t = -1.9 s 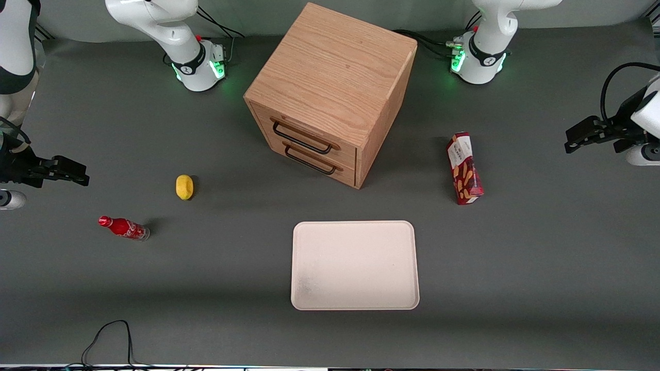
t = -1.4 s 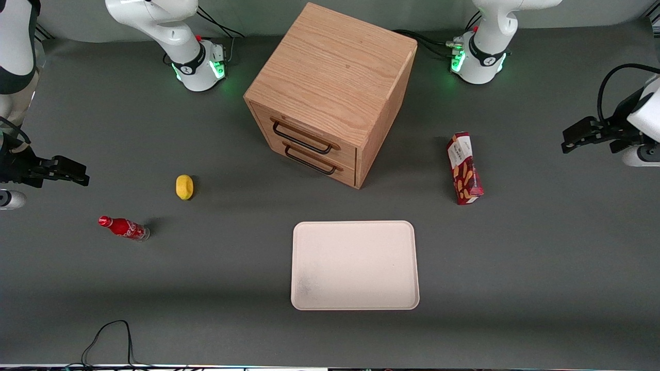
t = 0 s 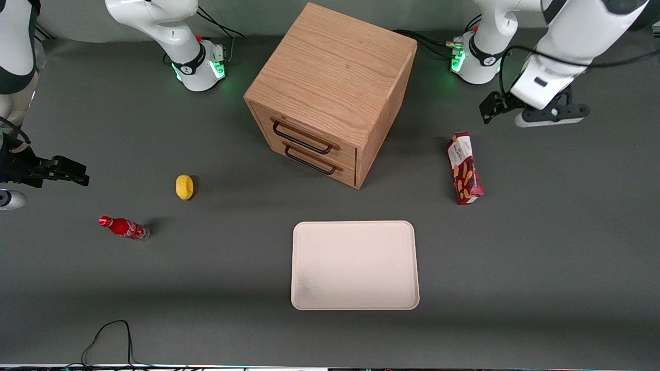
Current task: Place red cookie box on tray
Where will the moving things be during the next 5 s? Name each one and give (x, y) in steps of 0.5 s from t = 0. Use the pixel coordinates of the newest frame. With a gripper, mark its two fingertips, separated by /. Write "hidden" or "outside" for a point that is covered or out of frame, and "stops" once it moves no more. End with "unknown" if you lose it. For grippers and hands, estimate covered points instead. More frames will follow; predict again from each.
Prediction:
red cookie box: (465, 169) (465, 169) (465, 169) (465, 169) (465, 169) (483, 158) (511, 142) (539, 138) (509, 185) (448, 230) (421, 246)
gripper: (486, 121)/(522, 117) (466, 153)/(496, 150) (458, 163)/(486, 159) (453, 165)/(479, 164) (462, 166)/(470, 166) (470, 164)/(471, 164) (514, 135)/(515, 135) (544, 126)/(545, 126) (508, 184)/(509, 184) (441, 235)/(442, 235) (425, 245)/(426, 245)

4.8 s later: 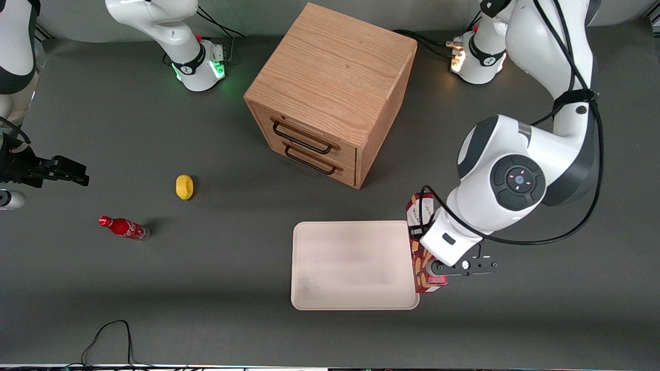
red cookie box: (426, 242) (412, 253) (409, 255) stops
gripper: (427, 240)/(428, 240) (414, 251)/(415, 251) (407, 256)/(408, 256) (406, 258)/(407, 258) (399, 260)/(416, 257) (404, 247)/(437, 241) (444, 184)/(487, 175) (517, 170)/(562, 162) (553, 162)/(597, 157) (573, 157)/(617, 153) (565, 149)/(610, 146)

